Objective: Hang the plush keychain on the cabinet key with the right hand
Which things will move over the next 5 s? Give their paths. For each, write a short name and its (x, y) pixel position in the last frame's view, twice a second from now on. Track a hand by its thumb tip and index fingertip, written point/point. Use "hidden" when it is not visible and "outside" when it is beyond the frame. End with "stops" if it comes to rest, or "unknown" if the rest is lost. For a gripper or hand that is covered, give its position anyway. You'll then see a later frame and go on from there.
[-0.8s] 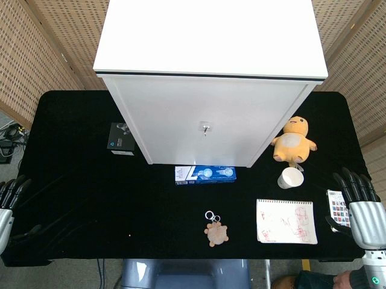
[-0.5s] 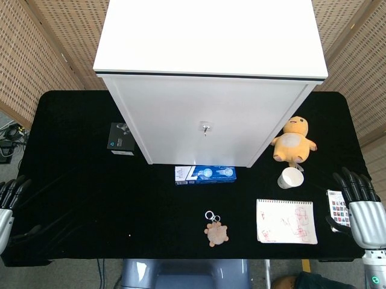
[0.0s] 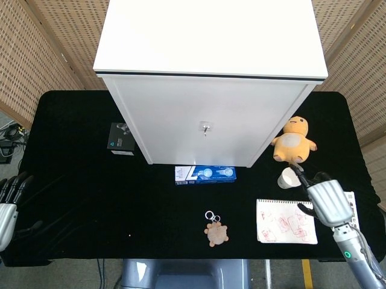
plush bear keychain: (216, 231) (216, 231) (216, 231) (216, 231) (216, 231) (216, 231) (216, 231) (216, 231) (215, 230) (209, 219) (203, 200)
right robot hand: (299, 205)/(290, 165) (258, 212)/(250, 188) (230, 216)/(222, 202) (218, 217)/(211, 206) (212, 217)/(206, 209) (210, 216)/(206, 210) (209, 216)/(206, 211) (208, 215)/(206, 212) (206, 213)/(204, 210) (202, 207)/(199, 203) (201, 193)/(198, 188)

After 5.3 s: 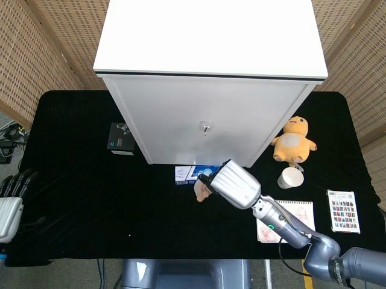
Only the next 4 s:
plush bear keychain: (203, 188) (209, 164) (216, 163) (206, 154) (204, 150) stops
right robot hand: (202, 181)/(199, 176) (204, 160)/(201, 154) (201, 148)/(198, 143) (195, 141)/(192, 136) (192, 136)/(189, 131) (191, 136)/(188, 131) (196, 137)/(193, 131) (224, 145)/(221, 137) (288, 162)/(282, 151)

